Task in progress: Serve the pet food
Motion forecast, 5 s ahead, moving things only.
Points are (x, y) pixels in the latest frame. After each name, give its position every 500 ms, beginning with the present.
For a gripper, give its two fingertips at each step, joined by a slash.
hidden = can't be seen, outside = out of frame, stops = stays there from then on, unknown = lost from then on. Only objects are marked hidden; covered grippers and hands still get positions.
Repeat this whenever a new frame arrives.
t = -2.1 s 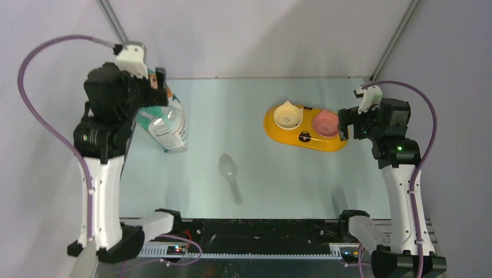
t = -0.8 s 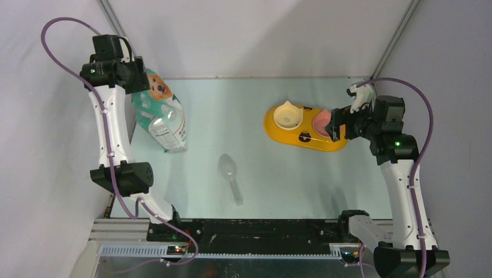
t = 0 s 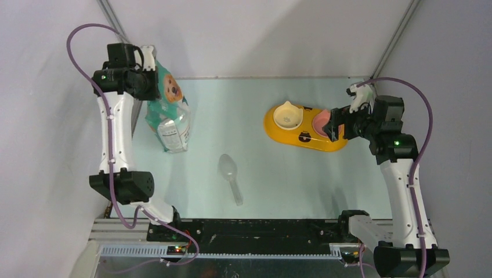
teal pet food bag: (168, 111) (176, 111) (183, 111) (180, 112) (177, 113) (174, 114) (174, 114) (174, 114) (174, 114) (174, 115) (178, 115)
robot's left gripper: (161, 96)/(161, 96) (168, 96)/(168, 96) (182, 83)/(182, 83) (152, 77)/(164, 73) (130, 80)/(142, 74) (143, 89)/(147, 87) (148, 87)/(152, 84) (148, 83)/(152, 79) (152, 84)/(154, 83) (153, 84)/(153, 84) (167, 88)/(167, 88)
robot's right gripper: (323, 128)/(343, 121) (286, 126)/(301, 117) (226, 110)/(239, 101) (194, 122)/(206, 114) (199, 124)/(210, 115) (211, 120)/(222, 110) (215, 123)/(225, 113) (212, 127)/(222, 115) (211, 127)/(222, 115) (192, 100)/(207, 91) (171, 99)/(183, 95)

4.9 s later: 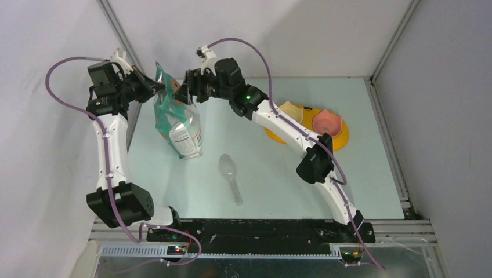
teal pet food bag: (178, 115) (178, 116) (178, 116) (178, 116) (178, 115) (184, 112) (191, 113) (197, 113) (210, 112) stops
robot's left gripper: (165, 86)/(165, 86) (171, 91)/(171, 91) (174, 93)/(174, 93) (171, 95)/(171, 95) (164, 94)/(164, 94) (142, 77)/(144, 76) (167, 83)/(181, 80) (180, 89)/(180, 89) (194, 90)/(194, 90) (190, 77)/(200, 76) (146, 78)/(170, 77)
robot's right gripper: (172, 97)/(184, 92) (165, 84)/(178, 81) (169, 86)/(182, 82) (176, 88)/(181, 86) (176, 88)/(176, 88) (198, 80)/(198, 80) (201, 85)/(201, 85) (209, 79)/(209, 79) (222, 72)/(222, 72) (217, 66)/(230, 57) (240, 107)/(245, 84)

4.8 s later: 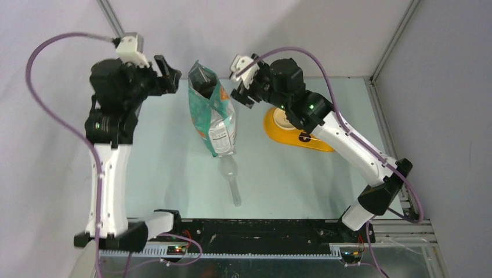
clear plastic scoop: (230, 177) (230, 177) (230, 177) (230, 177) (230, 177) (230, 178) (232, 178) (232, 180) (232, 179) (242, 168) (246, 167)
robot's left gripper: (158, 71)/(180, 71) (131, 79)/(156, 76) (128, 80)/(153, 79) (155, 134)/(177, 141) (166, 153)/(187, 161) (161, 154)/(183, 158) (160, 152)/(182, 154) (165, 148)/(185, 151) (169, 146)/(187, 152) (200, 155)/(208, 174) (233, 161)/(231, 176)
robot's right gripper: (235, 90)/(246, 69) (256, 142)/(244, 123) (296, 170)/(286, 148) (261, 165)/(267, 143) (227, 167)/(239, 153) (227, 183)/(234, 173) (231, 195)/(238, 181) (241, 192)/(247, 179) (245, 183)/(247, 177) (257, 174)/(258, 172) (257, 176)/(258, 175)

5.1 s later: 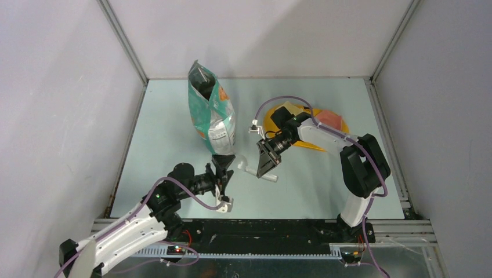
clear plastic scoop: (246, 168) (246, 168) (245, 169) (245, 173) (250, 166) (250, 155) (237, 130) (241, 126) (253, 119) (264, 117) (267, 118)
robot's left gripper: (236, 158)/(234, 172) (240, 156)/(240, 160) (237, 158)/(237, 158) (235, 167)/(235, 167) (244, 159)/(244, 159) (247, 155)/(247, 155) (231, 124)/(231, 124) (237, 124)/(237, 124) (253, 115)/(253, 115) (262, 115)/(262, 115) (264, 116)/(264, 116)
robot's right gripper: (257, 176)/(258, 175) (257, 177)/(257, 176) (259, 173)/(260, 170) (299, 121)/(305, 118) (317, 119)/(330, 113) (302, 134)/(307, 134) (295, 104)/(301, 107) (271, 109)/(275, 111) (274, 101)/(278, 106) stops

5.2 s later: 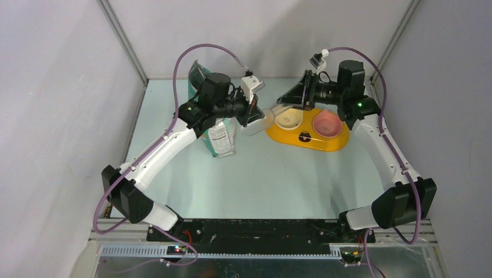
teal pet food bag: (211, 110) (211, 110) (211, 110) (211, 110) (211, 110) (210, 111) (223, 113) (244, 120) (248, 124) (249, 127) (249, 129)
clear plastic scoop: (267, 118) (268, 119) (269, 120) (277, 120) (294, 113) (292, 111) (273, 78) (266, 87) (265, 103) (263, 114) (255, 117)
robot's left gripper: (265, 116)/(265, 116) (265, 115)/(265, 115) (266, 116)/(266, 116) (253, 105)/(264, 117) (181, 77)/(204, 80) (192, 92)/(202, 91) (227, 95)/(227, 95) (245, 102)/(245, 102) (240, 103)/(249, 109) (252, 119)/(252, 119) (258, 118)/(258, 118)
robot's right gripper: (277, 101)/(280, 104) (278, 103)/(281, 104) (278, 106)/(280, 107) (286, 108)/(288, 108) (299, 104)/(302, 103) (295, 103)/(299, 101) (274, 69)/(277, 66) (270, 80)/(274, 77) (274, 97)/(278, 94) (272, 117)/(276, 115) (266, 115)/(270, 113)

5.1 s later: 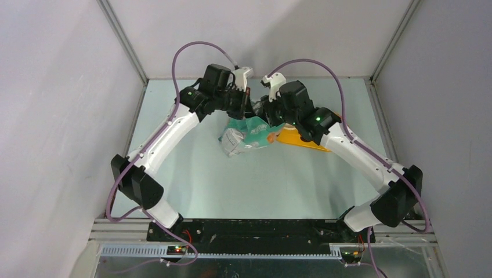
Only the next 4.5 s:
teal pet food bag: (249, 129) (243, 123) (244, 122) (243, 124) stops
clear plastic scoop: (253, 118) (246, 110) (247, 107) (248, 107) (247, 108) (246, 108) (251, 105) (257, 101) stops
robot's left gripper: (256, 117)/(256, 117) (248, 106)/(248, 106) (246, 103)/(246, 103) (244, 103)/(244, 103) (240, 103)/(240, 103) (238, 106)/(238, 106) (236, 107)/(236, 107) (233, 109)/(233, 109) (232, 106)/(232, 106) (229, 102)/(229, 102)
robot's right gripper: (263, 115)/(267, 112) (249, 108)/(253, 106) (249, 110)/(252, 107) (246, 111)/(248, 110) (246, 108)/(249, 107) (245, 107)/(248, 107) (250, 101)/(253, 101) (262, 93)/(265, 95) (270, 87)/(272, 89) (270, 84)/(271, 87)

